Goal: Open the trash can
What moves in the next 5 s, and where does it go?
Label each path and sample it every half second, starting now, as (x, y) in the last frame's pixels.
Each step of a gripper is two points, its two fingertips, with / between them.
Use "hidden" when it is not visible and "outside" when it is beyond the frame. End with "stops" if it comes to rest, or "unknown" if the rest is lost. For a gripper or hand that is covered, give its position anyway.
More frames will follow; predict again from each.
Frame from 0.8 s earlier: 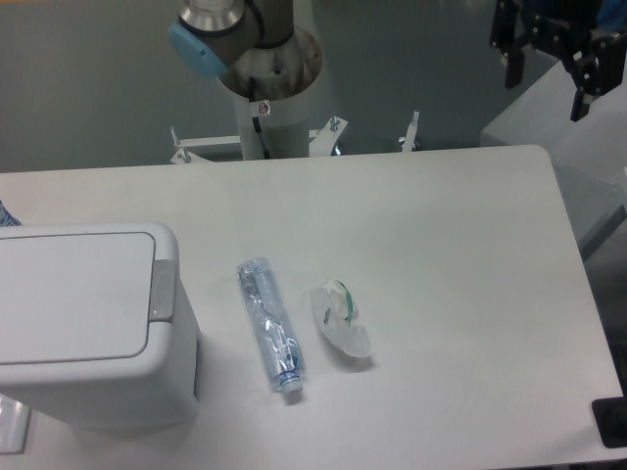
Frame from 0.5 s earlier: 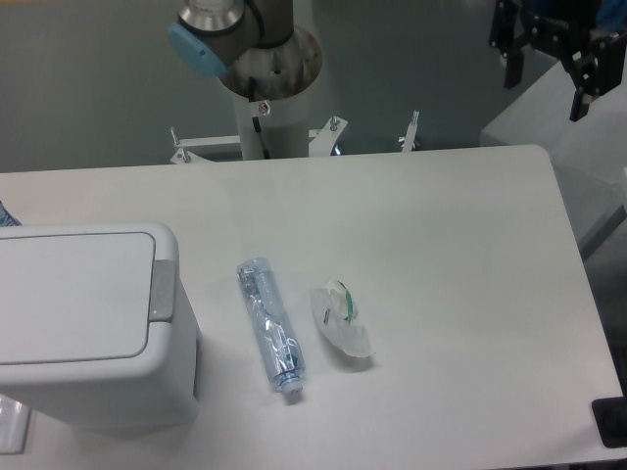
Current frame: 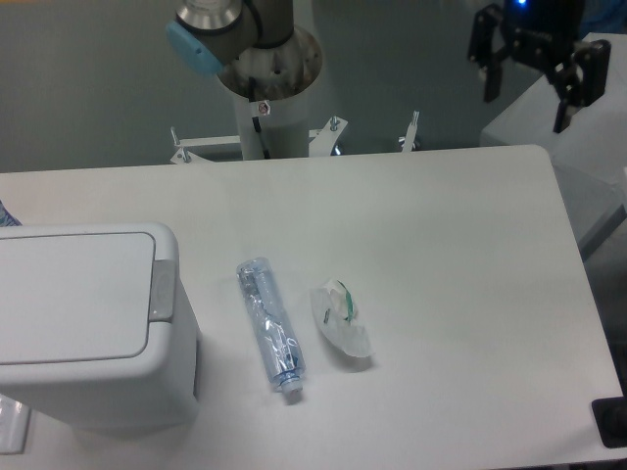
gripper: (564, 125)/(496, 98) (499, 178)/(423, 162) (439, 209)/(358, 200) (342, 235)/(263, 222) (281, 267)/(202, 260) (262, 284)/(185, 283) (251, 287)/(175, 288) (246, 292)/(171, 293) stops

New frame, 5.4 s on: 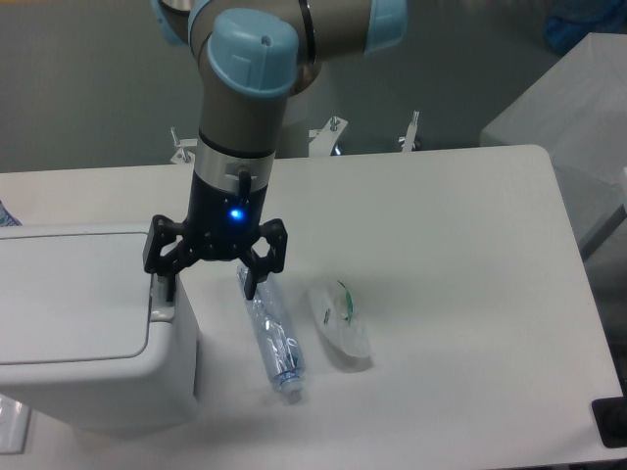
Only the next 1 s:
gripper: (248, 296)/(173, 298) (249, 298)/(174, 300) (306, 290)/(220, 295)

